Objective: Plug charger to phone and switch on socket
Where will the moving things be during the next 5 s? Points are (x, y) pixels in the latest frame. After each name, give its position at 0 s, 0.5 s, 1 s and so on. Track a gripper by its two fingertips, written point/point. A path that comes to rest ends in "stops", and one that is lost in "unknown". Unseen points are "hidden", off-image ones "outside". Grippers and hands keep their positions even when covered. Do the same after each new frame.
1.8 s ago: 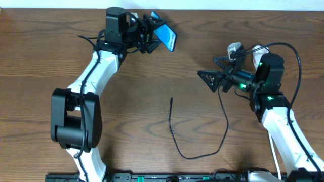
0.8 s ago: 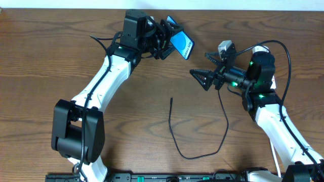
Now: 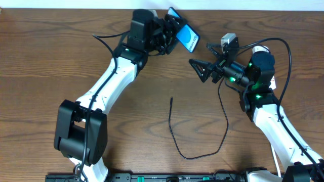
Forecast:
blue-screen smartphone: (184, 30) (192, 33) (199, 37) (206, 41) (208, 43) (209, 44) (210, 45) (211, 45) (211, 46) (211, 47) (214, 44)
robot's left gripper: (179, 37)/(186, 21) (187, 41)/(195, 26) (198, 48)/(206, 34) (200, 50)/(209, 36) (203, 52)/(212, 37) (204, 53)/(211, 36) (205, 54)/(213, 38) (205, 54)/(213, 38) (205, 54)/(213, 38) (204, 54)/(213, 35) (191, 43)/(197, 22)
robot's right gripper: (190, 60)/(206, 46) (196, 53)/(211, 44) (199, 51)/(211, 45) (202, 49)/(210, 45) (204, 48)/(210, 45) (204, 49)/(210, 46) (204, 48)/(210, 46) (206, 48)/(209, 47) (209, 47)/(209, 47) (209, 46)/(209, 46) (218, 44)/(218, 44)

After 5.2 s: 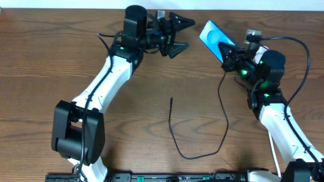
blue-screen smartphone: (218, 42) (220, 39) (210, 41) (208, 42) (198, 43) (194, 44) stops
robot's left gripper: (188, 43)/(193, 23) (177, 38)/(182, 19) (182, 37)/(190, 19) (186, 37)/(196, 20) (187, 37)/(194, 19) (187, 37)/(194, 20) (188, 36)/(194, 22) (189, 34)/(193, 25) (190, 33)/(192, 29) (191, 31)/(191, 30) (190, 32)/(191, 31)
robot's right gripper: (222, 43)/(222, 43) (222, 40)/(222, 40) (210, 42)/(210, 42) (211, 41)/(211, 41) (201, 43)/(201, 43) (197, 45)/(197, 45) (197, 45)/(197, 45) (196, 45)/(196, 45) (196, 45)/(196, 45) (196, 44)/(196, 44) (197, 40)/(193, 50)

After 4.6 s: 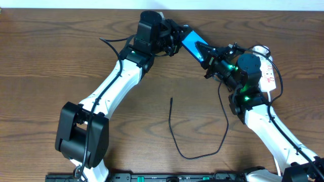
blue-screen smartphone: (193, 44) (193, 44) (183, 44) (156, 45) (137, 49) (131, 49) (128, 49) stops
robot's left gripper: (191, 31)/(191, 30) (190, 32)/(191, 31) (182, 33)/(182, 32) (149, 33)/(149, 32) (140, 33)/(140, 32) (133, 31)/(134, 31) stops
robot's right gripper: (196, 44)/(196, 44) (197, 37)/(192, 53) (197, 34)/(191, 56) (196, 37)/(191, 59) (188, 46)/(192, 61) (178, 54)/(194, 66) (175, 92)/(200, 98) (168, 94)/(191, 99) (164, 105)/(187, 109) (168, 105)/(188, 109) (170, 106)/(191, 109)

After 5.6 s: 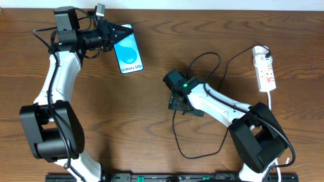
blue-screen smartphone: (128, 49) (128, 49) (128, 49) (128, 49) (128, 49) (127, 49) (123, 49) (112, 44) (108, 32) (108, 29) (111, 29)
black charger cable: (214, 108) (214, 108) (214, 108) (215, 108) (215, 108) (213, 108) (206, 104) (195, 97) (191, 90) (188, 85) (187, 83)
robot's left gripper: (131, 31)/(131, 31) (131, 31)/(131, 31) (131, 31)/(131, 31) (131, 31)/(131, 31) (131, 31)/(131, 31) (131, 31)/(131, 31) (124, 31)/(124, 30) (114, 25)/(114, 25) (109, 10)/(109, 10) (107, 7)/(107, 7) (113, 7)/(113, 6)
robot's right gripper: (176, 106)/(197, 111) (170, 100)/(189, 110) (174, 103)/(192, 112) (177, 103)/(189, 109) (182, 105)/(183, 106) (176, 106)/(176, 106) (150, 100)/(150, 100) (135, 90)/(135, 90) (129, 79)/(129, 79) (125, 67)/(125, 67) (124, 65)/(124, 65)

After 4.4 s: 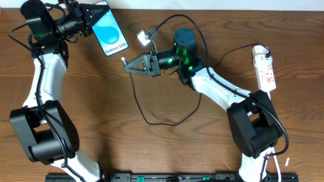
blue-screen smartphone: (107, 29) (110, 29) (112, 29) (112, 28) (112, 28) (112, 28) (113, 28) (113, 29) (114, 30) (114, 30) (115, 33)
robot's left gripper: (108, 8)/(108, 8) (113, 7)/(113, 6) (114, 8)/(113, 8) (113, 8)/(113, 7) (112, 6)/(112, 5) (113, 7)/(113, 6) (114, 7)/(114, 6) (115, 7)/(115, 7) (116, 9)/(116, 9) stops
robot's right gripper: (125, 69)/(125, 69) (124, 65)/(124, 65) (124, 65)/(124, 65) (124, 65)/(124, 65) (124, 64)/(124, 64) (124, 64)/(124, 64) (124, 64)/(124, 64) (124, 64)/(124, 64) (124, 64)/(124, 64) (124, 64)/(124, 64) (125, 61)/(125, 61)

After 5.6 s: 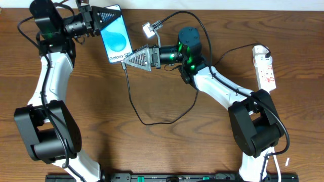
blue-screen smartphone: (115, 34) (108, 34) (105, 35) (115, 50) (131, 72) (128, 92) (124, 98) (123, 101) (122, 102) (124, 103) (126, 103)
black charger cable: (186, 85) (184, 85) (183, 85) (187, 91) (194, 102) (195, 109) (194, 110) (193, 112) stops
robot's left gripper: (119, 13)/(119, 13) (107, 13)/(107, 13) (107, 13)/(107, 13) (116, 28)/(115, 27) (132, 59)/(132, 59) (127, 83)/(127, 82) (122, 86)/(123, 86) (122, 90)/(122, 90) (120, 91)/(126, 87) (117, 96)/(125, 90) (110, 99)/(125, 89)
robot's right gripper: (125, 61)/(128, 57) (130, 73)/(139, 73) (150, 76)/(167, 78) (170, 59)/(193, 59) (175, 55)/(199, 55) (176, 56)/(200, 55) (176, 56)/(200, 55) stops

